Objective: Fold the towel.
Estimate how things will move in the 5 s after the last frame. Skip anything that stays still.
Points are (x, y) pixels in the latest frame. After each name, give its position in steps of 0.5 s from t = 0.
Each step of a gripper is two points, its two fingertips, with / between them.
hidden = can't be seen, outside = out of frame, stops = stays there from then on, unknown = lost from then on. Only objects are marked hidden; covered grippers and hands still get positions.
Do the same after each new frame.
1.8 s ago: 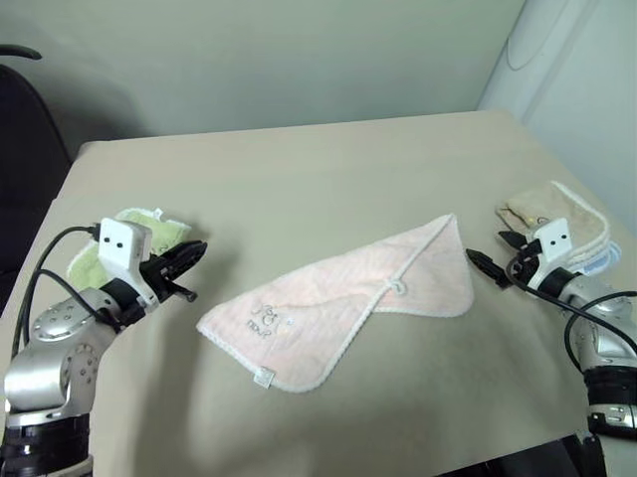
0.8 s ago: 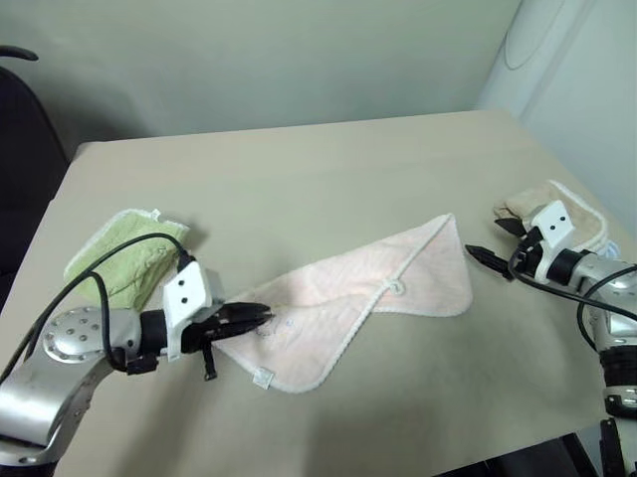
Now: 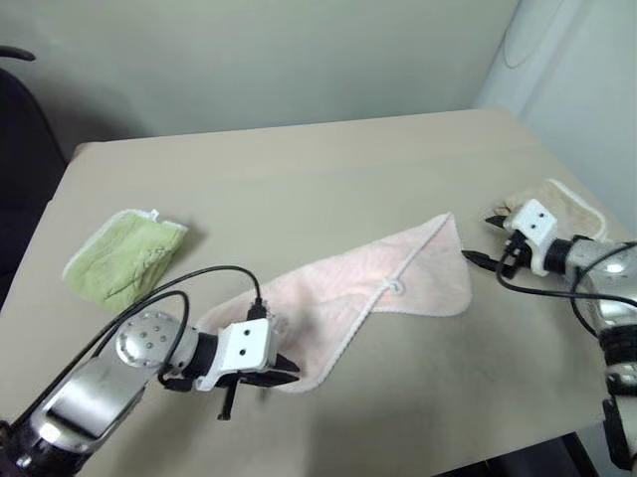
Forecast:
pink towel: (343, 297) (343, 297) (343, 296) (339, 299) (334, 304) (331, 303) (332, 302) (333, 301) (359, 260) (368, 128) (394, 260)
left gripper: (300, 370)/(300, 379) (317, 365)/(311, 398) (301, 361)/(299, 378) (275, 367)/(278, 374) (255, 374)/(257, 381) (262, 364)/(263, 371) (266, 362)/(267, 368) (270, 360)/(271, 366) (239, 212)/(244, 216) (225, 59)/(230, 62) (256, 273)/(262, 279)
right gripper: (461, 251)/(485, 220) (472, 260)/(499, 230) (466, 250)/(493, 218) (453, 247)/(476, 213) (450, 255)/(467, 217) (475, 269)/(486, 232) (469, 262)/(475, 237) (464, 254)/(463, 243) (504, 212)/(505, 206) (548, 108)/(553, 101) (526, 267)/(527, 260)

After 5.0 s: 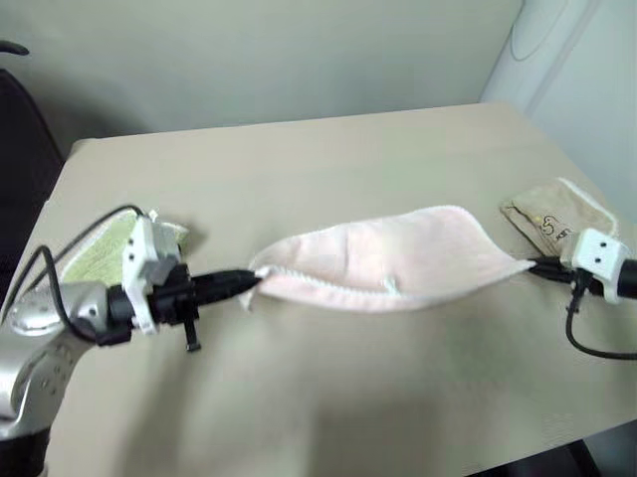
pink towel: (394, 260) (381, 263) (370, 265) (370, 266) (369, 265) (365, 264) (362, 263) (362, 263) (375, 261) (374, 263) (365, 266)
left gripper: (256, 273)/(262, 279) (255, 258)/(260, 262) (255, 249)/(260, 252) (242, 253)/(259, 264) (245, 252)/(270, 276) (278, 262)/(300, 293) (297, 268)/(317, 302) (302, 270)/(321, 304) (300, 269)/(320, 303) (300, 268)/(321, 302) (279, 267)/(304, 293)
right gripper: (526, 267)/(527, 260) (508, 240)/(510, 234) (492, 220)/(494, 215) (488, 225)/(495, 213) (492, 230)/(499, 222) (483, 242)/(494, 254) (475, 245)/(487, 264) (470, 241)/(481, 256) (464, 225)/(470, 230) (421, 242)/(427, 238) (410, 243)/(420, 231)

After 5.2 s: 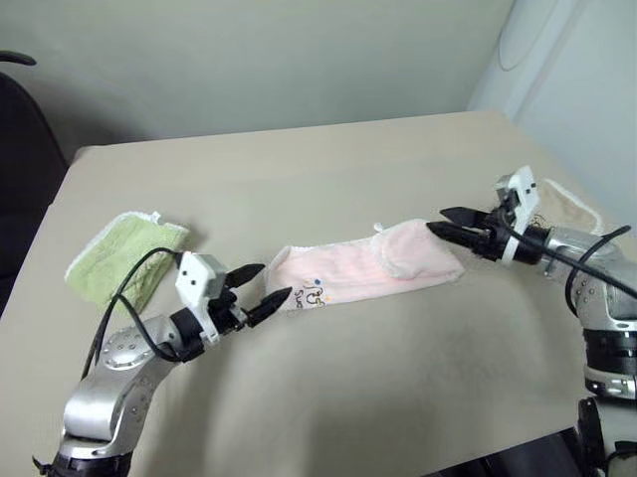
pink towel: (365, 266) (362, 268) (370, 268) (373, 267) (356, 261) (399, 256) (410, 260) (412, 260) (415, 262) stops
left gripper: (265, 265)/(292, 288) (267, 297)/(294, 300) (289, 284)/(300, 284) (294, 279)/(298, 280) (267, 259)/(271, 260) (400, 232)/(404, 235) (452, 270)/(458, 275) (367, 230)/(378, 238) (374, 240)/(379, 242) (349, 227)/(355, 229) (390, 267)/(395, 269)
right gripper: (426, 225)/(440, 211) (400, 254)/(405, 251) (396, 224)/(401, 221) (396, 209)/(401, 206) (399, 209)/(404, 206) (471, 171)/(476, 170) (480, 196)/(484, 195) (439, 221)/(444, 219) (414, 246)/(421, 241) (438, 234)/(452, 224) (440, 218)/(463, 206)

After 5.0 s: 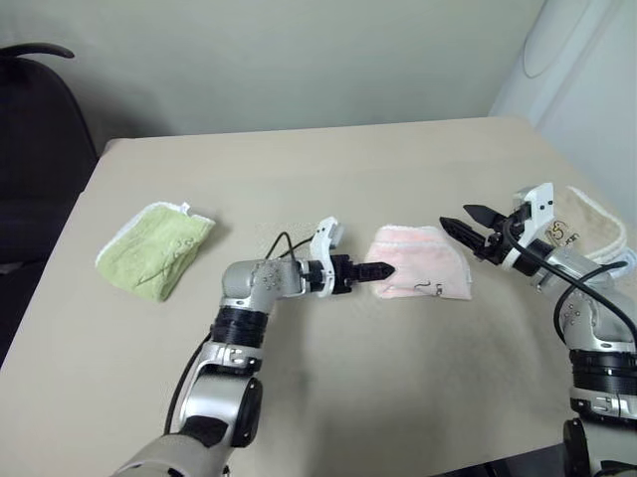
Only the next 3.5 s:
pink towel: (418, 263) (439, 263) (436, 261) (328, 167) (160, 199) (117, 239) (108, 235) (116, 236)
left gripper: (390, 267)/(395, 269) (436, 265)/(443, 267) (419, 266)/(424, 268) (316, 165)/(321, 166) (159, 201)/(165, 207) (114, 258)/(121, 261) (57, 209)/(75, 211) (102, 167)/(152, 178)
right gripper: (440, 218)/(463, 206) (442, 217)/(467, 206) (444, 207)/(470, 196) (470, 186)/(499, 180) (465, 181)/(493, 176) (444, 180)/(470, 174) (432, 191)/(456, 185) (430, 191)/(455, 184)

